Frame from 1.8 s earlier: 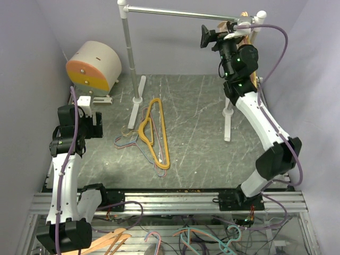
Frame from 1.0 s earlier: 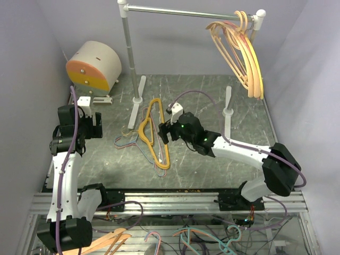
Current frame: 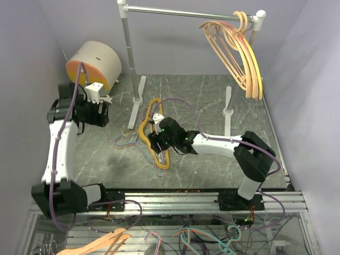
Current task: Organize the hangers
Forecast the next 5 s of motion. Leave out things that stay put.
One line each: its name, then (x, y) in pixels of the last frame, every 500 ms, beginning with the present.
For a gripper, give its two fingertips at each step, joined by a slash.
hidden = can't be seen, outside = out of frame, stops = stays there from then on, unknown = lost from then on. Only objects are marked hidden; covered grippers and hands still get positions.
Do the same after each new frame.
yellow plastic hanger: (153, 133) (153, 133) (154, 133) (154, 133) (151, 129) (151, 127) (152, 125) (153, 122) (154, 113) (143, 114) (147, 135)
robot's left gripper: (95, 116)/(110, 121) (121, 130)/(128, 132) (123, 129)/(131, 130) (127, 128)/(128, 129) (127, 117)/(127, 117) (133, 114)/(133, 114) (134, 109)/(134, 109) (135, 109)/(135, 109) (119, 77)/(135, 85) (72, 42)/(97, 49) (130, 86)/(133, 109)
robot's right gripper: (151, 147)/(159, 140) (157, 145)/(167, 137) (158, 146)/(168, 138) (158, 147)/(168, 139) (164, 150)/(175, 141) (153, 140)/(165, 130) (151, 138)/(162, 130) (159, 136)/(160, 135) (163, 133)/(164, 132) (160, 129)/(160, 128) (167, 145)/(167, 144)

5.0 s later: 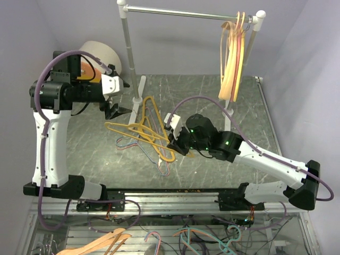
yellow plastic hanger: (148, 137) (148, 138) (149, 137) (150, 136) (154, 129) (176, 77) (186, 46) (205, 35) (209, 39) (211, 44) (212, 48)
robot's left gripper: (130, 87)/(133, 110) (137, 101)/(136, 119) (136, 106)/(135, 119) (136, 114)/(136, 114) (133, 93)/(136, 115) (49, 42)/(81, 39) (20, 53)/(48, 39) (32, 50)/(60, 39) (39, 50)/(67, 40) (42, 50)/(70, 41) (45, 50)/(73, 42)
robot's right gripper: (167, 146)/(168, 145) (167, 147)/(168, 146) (168, 145)/(169, 145) (169, 144)/(169, 144) (171, 141)/(171, 140) (180, 106)/(181, 106) (176, 77)/(178, 78) (191, 61)/(192, 61) (199, 58)/(200, 58) (201, 59)/(202, 60) (198, 63)/(200, 64)

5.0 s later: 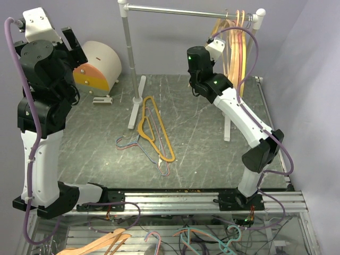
yellow plastic hanger: (212, 47) (211, 54) (207, 55) stops
yellow plastic hanger: (155, 129) (155, 129) (155, 129) (155, 129) (155, 129) (155, 129) (155, 129) (156, 127) (157, 123) stops
robot's left gripper: (45, 50)/(73, 42) (47, 51)/(75, 43) (63, 58)/(91, 57) (111, 110)/(126, 120) (115, 128)/(122, 140) (122, 127)/(124, 139) (126, 131)/(127, 142) (128, 135)/(128, 135) (132, 121)/(132, 121) (132, 120)/(132, 120) (134, 117)/(134, 117)
robot's right gripper: (198, 63)/(200, 64) (183, 63)/(205, 68) (172, 86)/(198, 85) (172, 129)/(195, 119) (159, 146)/(177, 132) (170, 134)/(189, 125) (173, 131)/(192, 123) (175, 131)/(194, 124) (172, 148)/(189, 140) (158, 144)/(174, 133) (161, 135)/(162, 134)

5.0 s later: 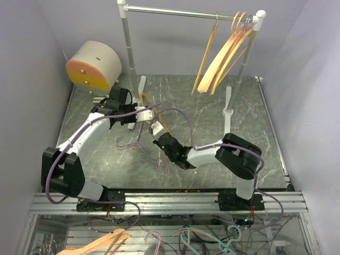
yellow plastic hanger: (157, 121) (161, 126) (161, 131) (159, 135) (156, 133) (157, 114) (171, 80) (179, 48) (180, 36) (192, 32) (198, 36)
robot's left gripper: (134, 117)/(134, 117) (139, 116)/(139, 116) (141, 112)/(140, 118) (140, 113)/(140, 115) (144, 70)/(144, 93) (69, 24)/(101, 32) (8, 39)/(46, 30) (30, 44)/(64, 39) (22, 46)/(57, 41) (17, 48)/(53, 41) (17, 48)/(53, 42)
robot's right gripper: (161, 135)/(162, 134) (166, 141)/(166, 140) (169, 144)/(170, 144) (169, 146)/(170, 145) (170, 146)/(171, 146) (158, 127)/(159, 127) (169, 103)/(170, 102) (177, 67)/(178, 67) (176, 61)/(177, 61) (187, 55)/(189, 55) (191, 60)/(192, 60)

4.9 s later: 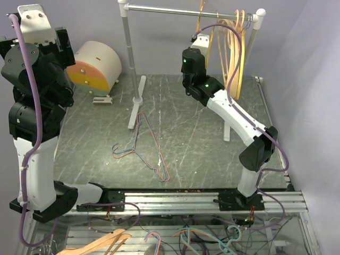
yellow plastic hanger: (198, 35) (201, 43) (203, 51) (203, 55) stops
blue wire hanger: (144, 148) (144, 148) (144, 148) (144, 148) (144, 148) (144, 148) (144, 148) (144, 148) (144, 147) (145, 146) (148, 138)
pink wire hanger: (146, 148) (146, 148) (146, 148) (146, 148) (146, 148) (146, 148) (146, 148) (146, 148) (146, 148) (146, 147) (151, 139)
robot's left gripper: (17, 48)/(53, 42) (20, 49)/(55, 43) (20, 49)/(55, 43) (29, 53)/(63, 50) (93, 91)/(112, 103) (113, 138)/(114, 140) (120, 143)/(123, 148) (120, 149)/(122, 153) (120, 148)/(122, 152) (121, 151)/(121, 151) (124, 140)/(124, 140)
robot's right gripper: (191, 59)/(192, 59) (195, 61)/(196, 61) (198, 65)/(199, 65) (187, 61)/(211, 65) (189, 66)/(216, 66) (196, 102)/(219, 96) (180, 129)/(199, 121) (179, 130)/(197, 121) (180, 129)/(199, 121) (180, 132)/(199, 124) (175, 146)/(191, 137)

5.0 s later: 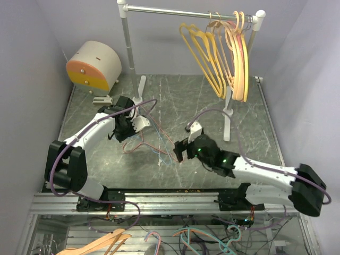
blue wire hanger: (148, 137) (148, 137) (149, 137) (149, 137) (149, 137) (146, 140) (143, 117) (151, 76) (173, 50) (181, 38) (188, 34)
robot's left gripper: (124, 140)/(124, 140) (125, 141)/(125, 141) (128, 138)/(128, 138) (127, 138)/(127, 138) (129, 130)/(131, 137) (128, 86)/(139, 106) (55, 52)/(85, 52) (9, 73)/(40, 57) (20, 75)/(48, 64) (27, 78)/(54, 69) (29, 79)/(56, 70)
robot's right gripper: (173, 150)/(189, 140) (156, 152)/(171, 137) (153, 163)/(165, 147) (157, 159)/(167, 146) (163, 152)/(164, 151) (165, 156)/(165, 155) (167, 144)/(168, 144) (159, 107)/(159, 106) (175, 82)/(176, 82) (178, 72)/(179, 72) (183, 69)/(184, 69)

